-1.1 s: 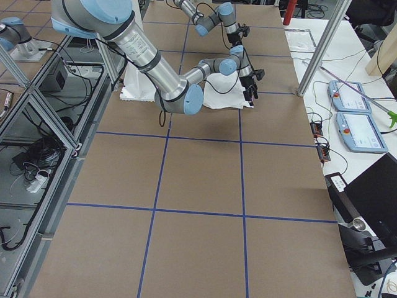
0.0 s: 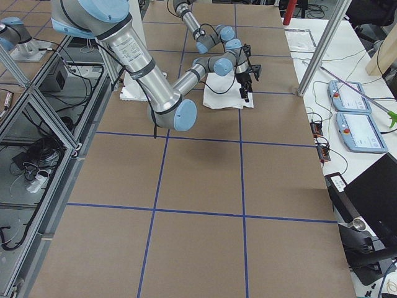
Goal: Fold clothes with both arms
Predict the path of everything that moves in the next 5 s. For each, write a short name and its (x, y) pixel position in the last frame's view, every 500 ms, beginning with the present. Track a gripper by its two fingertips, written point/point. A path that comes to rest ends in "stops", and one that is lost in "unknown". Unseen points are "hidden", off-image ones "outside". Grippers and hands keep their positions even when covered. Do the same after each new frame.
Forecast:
robot's left gripper: (242, 70)/(242, 78) (258, 57)/(259, 66) (259, 49)/(258, 57) (244, 27)/(240, 35) outside/(233, 3) outside outside outside outside stops
robot's right gripper: (251, 93)/(248, 102) (250, 94)/(247, 103) (247, 93)/(244, 103) (243, 103)/(244, 115) (234, 148)/(240, 165) (195, 193)/(197, 215) (190, 191)/(190, 213) stops

